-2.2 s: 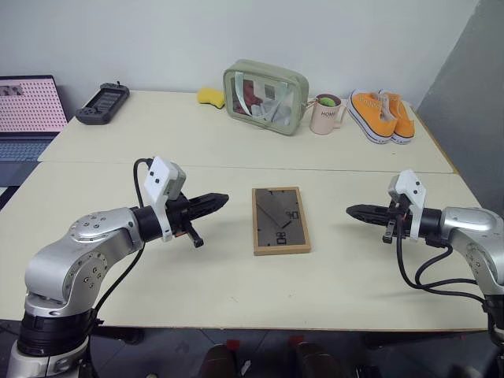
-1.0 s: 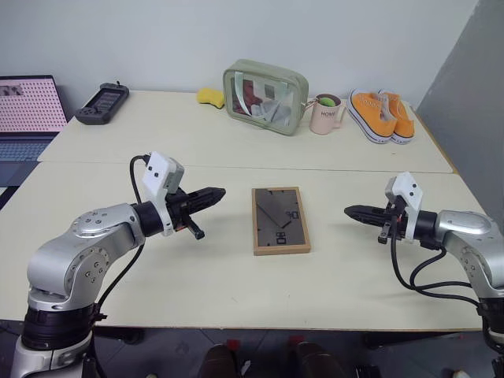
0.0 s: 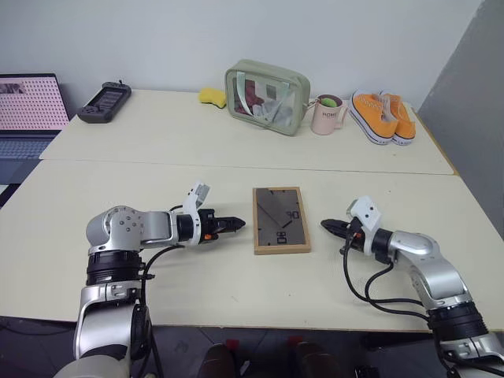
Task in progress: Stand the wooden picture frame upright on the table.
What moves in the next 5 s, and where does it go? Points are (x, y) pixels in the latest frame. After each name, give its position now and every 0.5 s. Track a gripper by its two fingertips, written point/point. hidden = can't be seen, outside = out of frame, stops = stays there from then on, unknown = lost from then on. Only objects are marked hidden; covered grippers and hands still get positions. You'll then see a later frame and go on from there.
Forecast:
wooden picture frame: (281, 220) (281, 220) (281, 220) (277, 220) (270, 217) (269, 209) (270, 198) (270, 176) (273, 166) (276, 155) (270, 154)
left gripper: (246, 223)/(243, 224) (252, 220)/(246, 225) (261, 216)/(251, 225) (269, 213)/(254, 224) (267, 213)/(258, 219) (265, 208)/(259, 211) (262, 199)/(257, 203) (259, 183)/(253, 187) (259, 178)/(250, 174) (259, 172)/(247, 161) (256, 168)/(244, 159)
right gripper: (321, 221)/(320, 224) (317, 224)/(316, 226) (313, 225)/(311, 227) (305, 225)/(303, 228) (299, 225)/(298, 227) (299, 224)/(297, 226) (302, 223)/(301, 226) (310, 221)/(309, 224) (303, 184)/(295, 196) (297, 147)/(281, 169) (298, 142)/(282, 163)

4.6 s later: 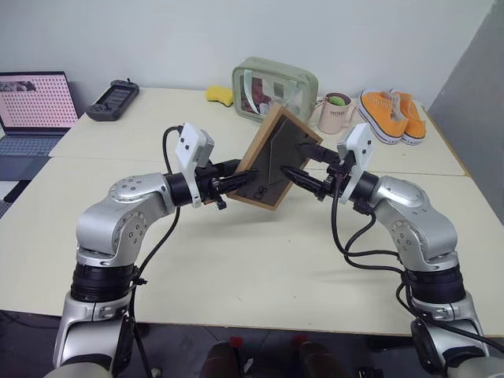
wooden picture frame: (275, 157) (268, 154) (271, 147) (273, 154) (276, 182) (283, 195) (286, 198) (287, 199) (287, 199) stops
left gripper: (259, 172)/(247, 162) (255, 167)/(243, 159) (258, 160)/(247, 154) (259, 163)/(251, 162) (262, 186)/(256, 188) (269, 196)/(262, 200) (272, 199)/(264, 202) (273, 200)/(265, 203) (272, 200)/(265, 203) (266, 191)/(256, 195) (248, 174)/(226, 162)
right gripper: (296, 146)/(280, 167) (298, 141)/(282, 163) (308, 145)/(291, 166) (331, 160)/(318, 184) (325, 168)/(318, 193) (317, 167)/(312, 194) (318, 174)/(314, 195) (317, 183)/(315, 197) (314, 185)/(314, 198) (312, 186)/(310, 198) (311, 187)/(310, 199)

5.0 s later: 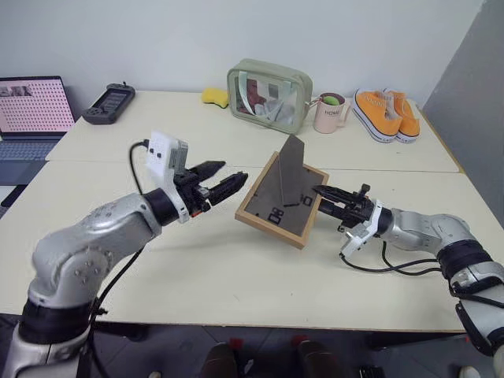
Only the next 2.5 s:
wooden picture frame: (283, 198) (246, 139) (240, 179) (242, 189) stops
left gripper: (248, 174)/(226, 162) (194, 197)/(161, 185) (199, 211)/(165, 200) (200, 212)/(165, 200) (204, 209)/(170, 196) (221, 213)/(194, 197)
right gripper: (311, 187)/(310, 199) (273, 156)/(265, 169) (263, 193)/(256, 203) (261, 203)/(254, 213) (267, 207)/(260, 220) (300, 212)/(294, 233)

